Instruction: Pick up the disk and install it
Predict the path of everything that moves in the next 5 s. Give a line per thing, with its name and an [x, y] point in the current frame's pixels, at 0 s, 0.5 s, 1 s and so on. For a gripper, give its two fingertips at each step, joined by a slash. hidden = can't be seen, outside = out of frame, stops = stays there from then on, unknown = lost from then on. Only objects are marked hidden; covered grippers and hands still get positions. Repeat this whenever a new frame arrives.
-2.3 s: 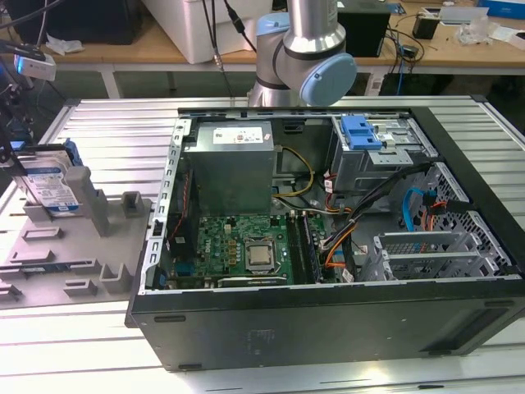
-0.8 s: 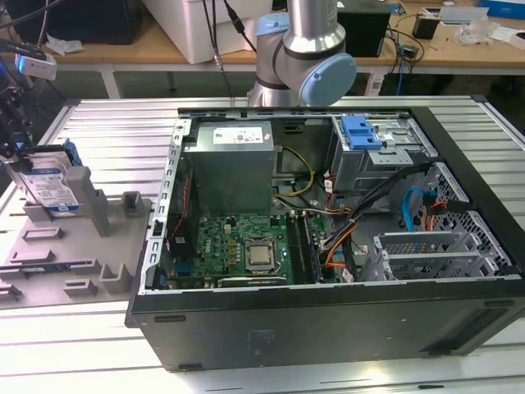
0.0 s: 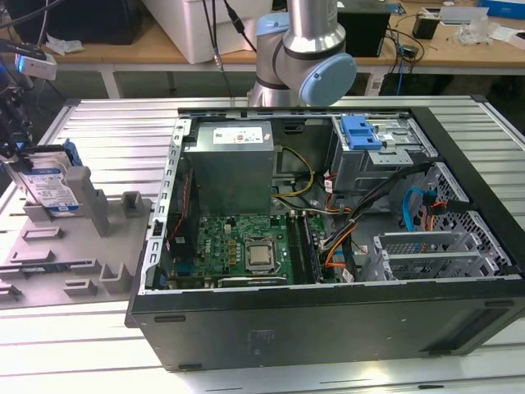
hard disk in blue caddy: [52, 181] [52, 181] [51, 180] [49, 178] [48, 176] [46, 173] [44, 169] [42, 167] [41, 164] [39, 160] [36, 156]
gripper: [28, 160]/[21, 171] [28, 160]/[21, 171] [27, 159]/[21, 171] [25, 156]/[18, 168] [24, 154]/[17, 165] [22, 150]/[14, 162] [19, 147]/[12, 158] [17, 144]/[10, 155] [15, 141]/[8, 152] [13, 137]/[5, 148] [10, 132]/[1, 143]

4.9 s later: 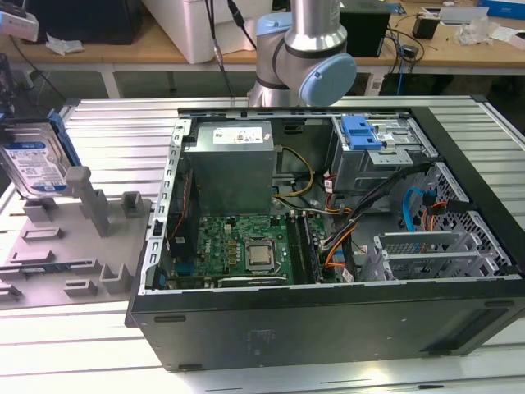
hard disk in blue caddy: [37, 158] [34, 152] [32, 146] [30, 139] [27, 134] [24, 128] [21, 123] [18, 118] [15, 113] [12, 107] [9, 100]
gripper: [10, 133]/[2, 145] [7, 128]/outside [2, 120]/outside outside outside outside outside outside outside outside outside

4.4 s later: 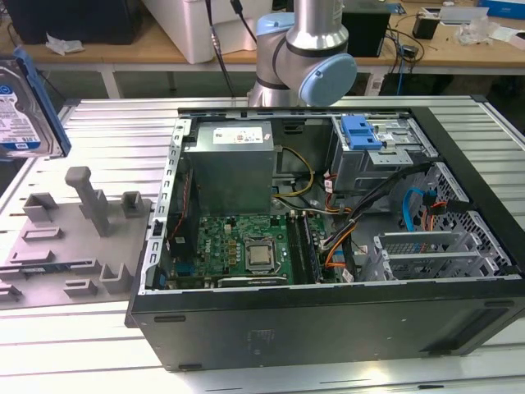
hard disk in blue caddy: [13, 108] [10, 101] [6, 95] [4, 90] [2, 86] [3, 84] [5, 82] [8, 82] [12, 82] [17, 82] [24, 82]

